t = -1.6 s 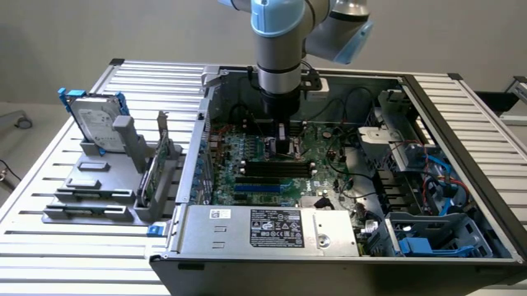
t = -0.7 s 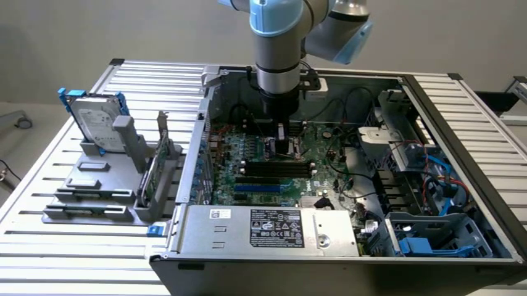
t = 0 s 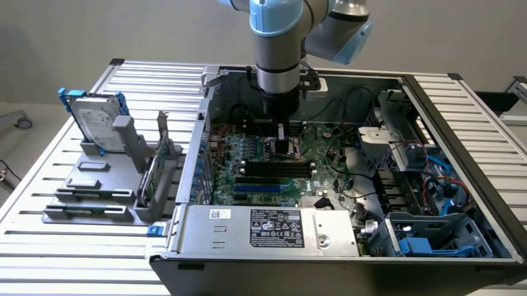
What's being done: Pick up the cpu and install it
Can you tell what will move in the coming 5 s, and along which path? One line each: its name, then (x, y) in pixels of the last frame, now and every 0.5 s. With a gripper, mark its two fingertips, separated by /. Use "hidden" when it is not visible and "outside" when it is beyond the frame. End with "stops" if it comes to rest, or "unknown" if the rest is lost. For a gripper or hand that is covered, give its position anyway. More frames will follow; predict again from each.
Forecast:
gripper: (282, 156)/(281, 141) (282, 156)/(281, 141) (282, 156)/(281, 140) (282, 155)/(281, 138) (283, 152)/(281, 135) (283, 147)/(282, 130) (282, 142)/(281, 129) (278, 139)/(278, 133) (272, 136)/(272, 136) (267, 136)/(267, 136) (265, 136)/(265, 135)

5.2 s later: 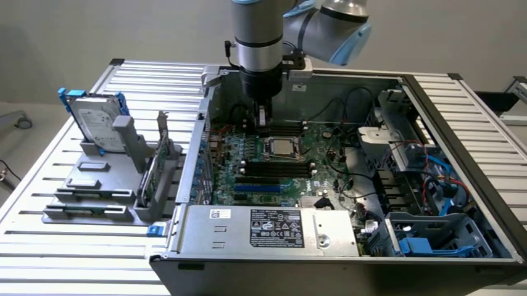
gripper: (265, 136)/(265, 135) (265, 135)/(265, 135) (265, 135)/(265, 135) (266, 135)/(266, 135) (269, 135)/(269, 135) (275, 132)/(275, 132) (285, 127)/(285, 127) (296, 124)/(296, 124) (307, 123)/(307, 123) (317, 124)/(317, 123) (326, 124)/(326, 124)

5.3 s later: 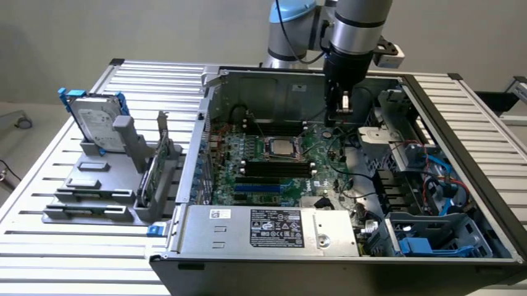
metal CPU socket retention frame: (307, 141) (307, 141) (307, 141) (307, 141) (307, 141) (304, 141) (302, 140) (299, 139) (292, 142) (285, 145) (283, 146)
gripper: (330, 124)/(330, 124) (332, 128)/(332, 127) (331, 131)/(331, 130) (330, 133)/(330, 133) (324, 133)/(324, 133) (318, 133)/(318, 133) (313, 133)/(313, 133) (307, 134)/(307, 134) (304, 136)/(304, 136) (300, 137)/(300, 137) (292, 137)/(292, 136)

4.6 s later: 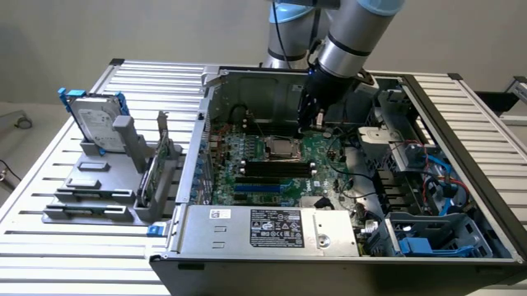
gripper: (298, 137)/(298, 137) (291, 137)/(291, 136) (281, 137)/(281, 137) (275, 138)/(274, 138) (272, 139)/(272, 139) (269, 139)/(269, 139) (268, 139)/(268, 138) (268, 139)/(268, 139) (267, 141)/(267, 141) stops

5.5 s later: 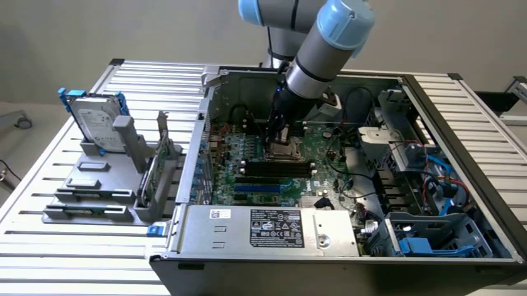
gripper: (266, 145)/(266, 145) (265, 144)/(265, 143) (264, 141)/(264, 141) (259, 141)/(259, 141) (255, 139)/(255, 139) (254, 135)/(254, 135) (254, 135)/(254, 135) (254, 135)/(254, 134) (254, 134)/(254, 134) (249, 134)/(249, 134) (242, 131)/(242, 131)

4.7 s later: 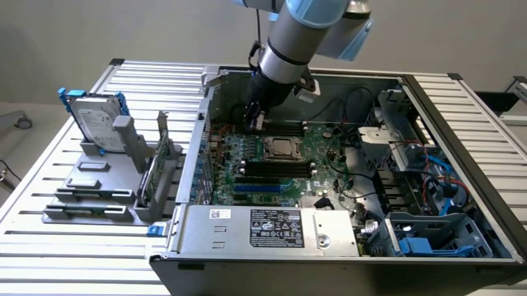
gripper: (245, 133)/(245, 133) (241, 129)/(241, 129) (240, 126)/(240, 126) (241, 125)/(241, 124) (242, 123)/(243, 123) (244, 121)/(244, 121) (245, 120)/(245, 119) (247, 119)/(247, 119) (249, 119)/(249, 118) (253, 118)/(253, 118) (259, 118)/(259, 118)

